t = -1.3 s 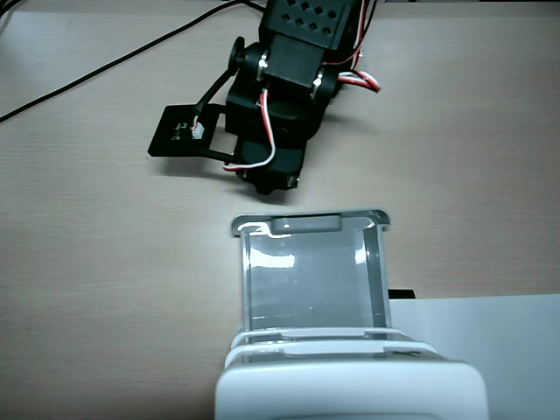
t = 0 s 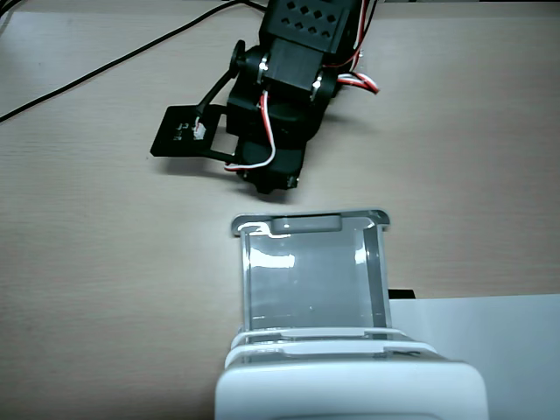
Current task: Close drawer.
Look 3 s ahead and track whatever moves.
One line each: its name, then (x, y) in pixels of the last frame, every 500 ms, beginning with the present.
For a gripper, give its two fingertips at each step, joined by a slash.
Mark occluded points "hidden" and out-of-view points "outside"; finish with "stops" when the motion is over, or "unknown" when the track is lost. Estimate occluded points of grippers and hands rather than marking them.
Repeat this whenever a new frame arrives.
gray translucent drawer: (312, 276) (312, 276) (312, 276) (312, 305) (314, 349) (316, 383) (316, 383)
gripper: (267, 183)/(267, 183) (281, 191)/(281, 191) (288, 195)/(288, 195) (296, 233)/(296, 233) (294, 311)/(294, 311) (297, 282)/(297, 282) (276, 213)/(276, 213)

